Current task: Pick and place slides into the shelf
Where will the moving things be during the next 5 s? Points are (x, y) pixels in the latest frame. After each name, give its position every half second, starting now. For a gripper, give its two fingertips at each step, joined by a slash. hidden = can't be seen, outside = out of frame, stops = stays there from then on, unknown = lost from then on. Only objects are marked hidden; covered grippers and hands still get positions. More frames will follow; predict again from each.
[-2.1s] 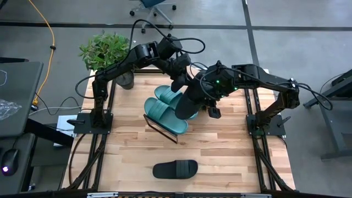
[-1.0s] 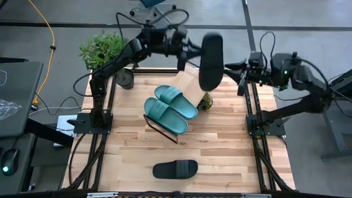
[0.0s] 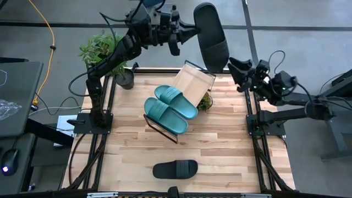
black slide sandal: (211, 37) (212, 36) (213, 37) (216, 36) (228, 32) (224, 38) (219, 41) (212, 51) (203, 65) (200, 73) (198, 80)
robot's left gripper: (200, 27)/(200, 28) (201, 25)/(201, 26) (202, 28)/(202, 29) (202, 28)/(202, 30) (198, 35)/(199, 41) (195, 45)/(193, 51) (191, 51)/(187, 58) (181, 56)/(176, 64) (172, 71)/(168, 79) (172, 75)/(168, 83) (172, 75)/(168, 83)
robot's right gripper: (228, 64)/(229, 58) (223, 63)/(223, 57) (223, 63)/(222, 58) (223, 60)/(223, 60) (237, 54)/(237, 54) (235, 58)/(235, 58) (229, 59)/(229, 59) (225, 62)/(225, 62) (215, 72)/(215, 72) (215, 80)/(215, 80) (211, 86)/(211, 86)

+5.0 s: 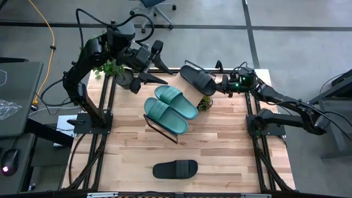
robot's left gripper: (172, 75)/(168, 83) (172, 75)/(168, 83) (172, 75)/(168, 83) (172, 75)/(168, 84) (172, 76)/(168, 84) (172, 76)/(168, 84) (172, 77)/(167, 85) (172, 77)/(167, 85) (172, 77)/(167, 85) (170, 79)/(166, 86) (166, 84)/(162, 91)
robot's right gripper: (211, 86)/(211, 86) (212, 85)/(212, 85) (212, 84)/(212, 84) (210, 83)/(210, 83) (210, 83)/(210, 83) (210, 83)/(211, 83) (212, 82)/(213, 83) (214, 80)/(216, 82) (216, 78)/(217, 80) (224, 78)/(226, 80) (225, 91)/(226, 93)

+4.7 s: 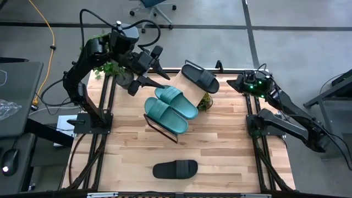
robot's left gripper: (169, 80)/(165, 88) (162, 93)/(158, 100) (158, 103)/(154, 111) (154, 100)/(151, 107) (153, 102)/(149, 109) stops
robot's right gripper: (226, 81)/(228, 83) (224, 104)/(226, 106) (216, 122)/(218, 122) (206, 141)/(208, 141) (200, 154)/(202, 155) (197, 164)/(200, 165) (198, 164)/(201, 165) (196, 162)/(199, 163) (196, 163)/(200, 164) (193, 166)/(196, 167) (192, 166)/(194, 166)

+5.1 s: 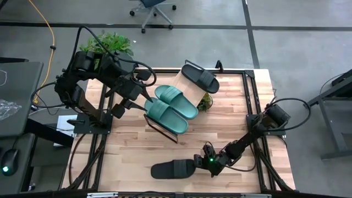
black slide sandal: (173, 169) (174, 167) (175, 157) (180, 126) (185, 112) (191, 98) (195, 87) (193, 89) stops
robot's left gripper: (152, 103)/(147, 111) (152, 103)/(147, 111) (152, 103)/(147, 110) (153, 100)/(148, 108) (154, 95)/(150, 103) stops
robot's right gripper: (193, 166)/(193, 166) (193, 168)/(193, 168) (197, 159)/(197, 159) (201, 129)/(201, 129) (209, 103)/(209, 103) (213, 96)/(213, 96) (213, 96)/(213, 96) (210, 98)/(210, 98) (209, 97)/(210, 98) (208, 96)/(209, 97) (207, 98)/(209, 100)

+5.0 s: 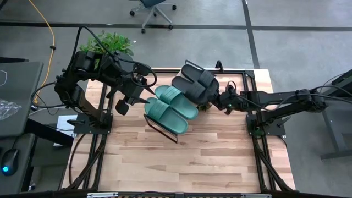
robot's right gripper: (207, 98)/(209, 100) (208, 97)/(210, 99) (208, 97)/(210, 99) (205, 94)/(207, 96) (217, 91)/(220, 94) (218, 88)/(221, 90) (211, 84)/(214, 87) (211, 90)/(214, 92) (210, 93)/(212, 95) (207, 94)/(210, 96) (206, 93)/(208, 95)

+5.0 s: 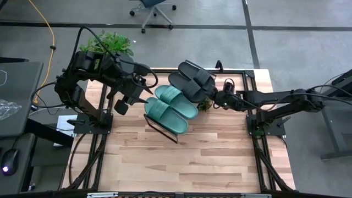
robot's left gripper: (152, 95)/(148, 102) (155, 84)/(152, 92) (109, 65)/(109, 66) (112, 78)/(112, 78) (121, 97)/(121, 97) (128, 102)/(128, 102) (134, 104)/(134, 104) (135, 105)/(135, 105) (138, 110)/(138, 110) stops
robot's right gripper: (206, 93)/(208, 95) (212, 86)/(214, 86) (227, 81)/(227, 81) (208, 89)/(208, 89) (200, 91)/(200, 91) (191, 94)/(191, 94) (191, 91)/(191, 91) (183, 96)/(183, 96) (197, 91)/(197, 91) (228, 92)/(228, 92) (241, 94)/(241, 94)

